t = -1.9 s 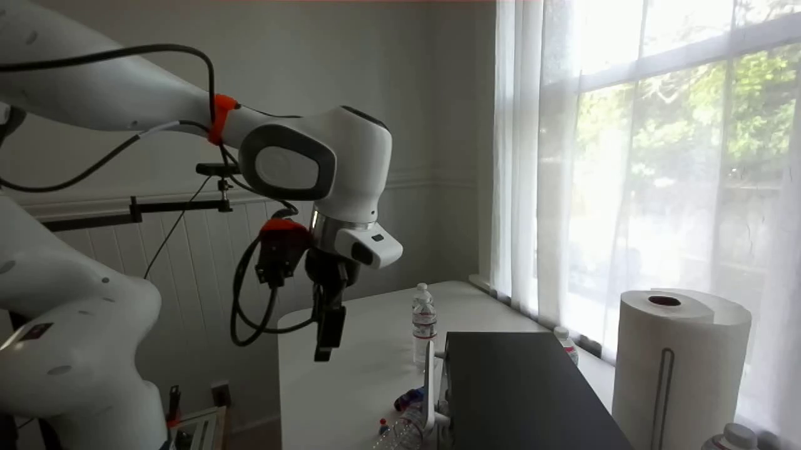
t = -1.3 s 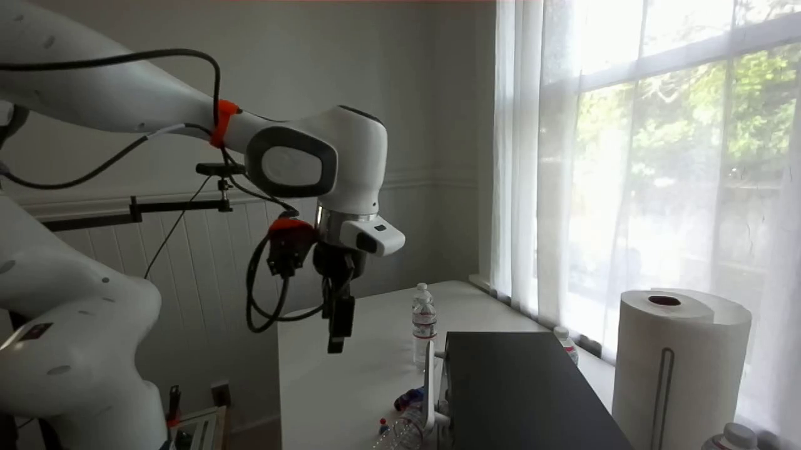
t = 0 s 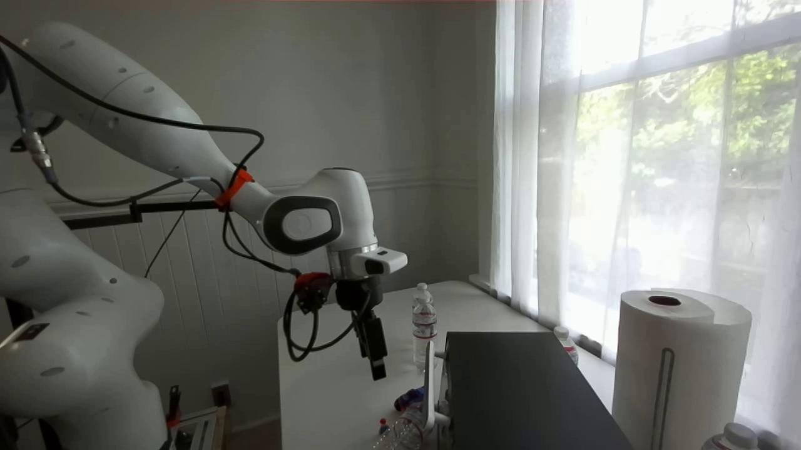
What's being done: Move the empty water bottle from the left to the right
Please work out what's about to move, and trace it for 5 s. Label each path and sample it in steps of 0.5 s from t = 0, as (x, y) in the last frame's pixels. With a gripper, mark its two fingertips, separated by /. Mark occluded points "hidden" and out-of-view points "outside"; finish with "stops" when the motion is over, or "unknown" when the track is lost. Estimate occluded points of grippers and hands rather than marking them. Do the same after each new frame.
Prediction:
gripper: (380, 377)/(369, 356) (380, 377)/(369, 356) (380, 376)/(369, 356) (391, 372)/(376, 357) (394, 392)/(375, 379) (394, 425)/(374, 409) outside/(372, 438) outside/(376, 444) outside outside outside

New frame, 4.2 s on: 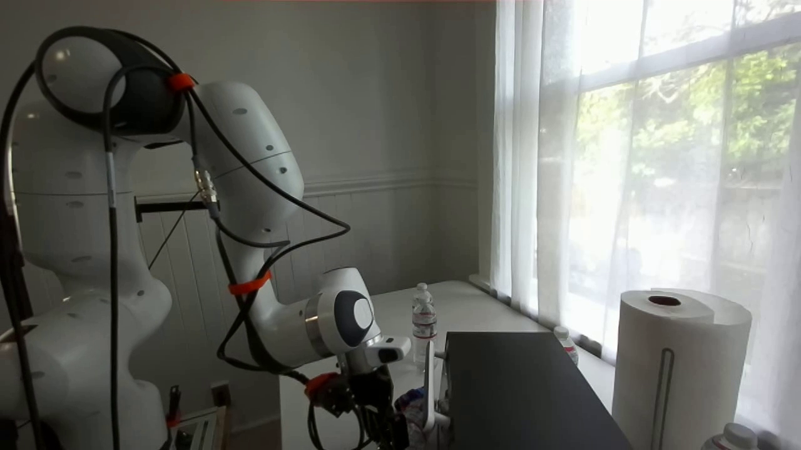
empty clear plastic water bottle: (399, 436) (400, 439) (401, 441) (402, 435) (401, 412) (395, 379) (381, 330) (368, 281) (367, 278) (365, 270) (360, 231)
gripper: outside outside outside outside (385, 449)/(384, 449) (387, 405)/(386, 404) (382, 344)/(381, 344) (362, 301)/(361, 301) (361, 302)/(360, 302) (362, 298)/(361, 298) (359, 240)/(358, 241)

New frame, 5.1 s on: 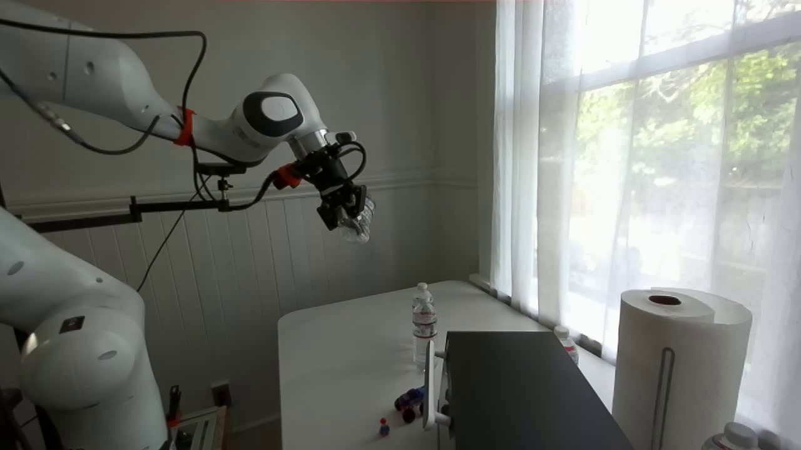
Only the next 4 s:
empty clear plastic water bottle: (358, 219) (370, 226) (375, 243) (380, 263) (385, 277) (391, 279) (391, 294) (393, 328) (397, 329)
gripper: (361, 233)/(360, 234) (377, 236)/(376, 236) (378, 254)/(377, 254) (380, 274)/(380, 274) (383, 287)/(382, 287) (392, 289)/(382, 289) (399, 269)/(379, 271) (395, 258)/(375, 261) (380, 248)/(361, 250)

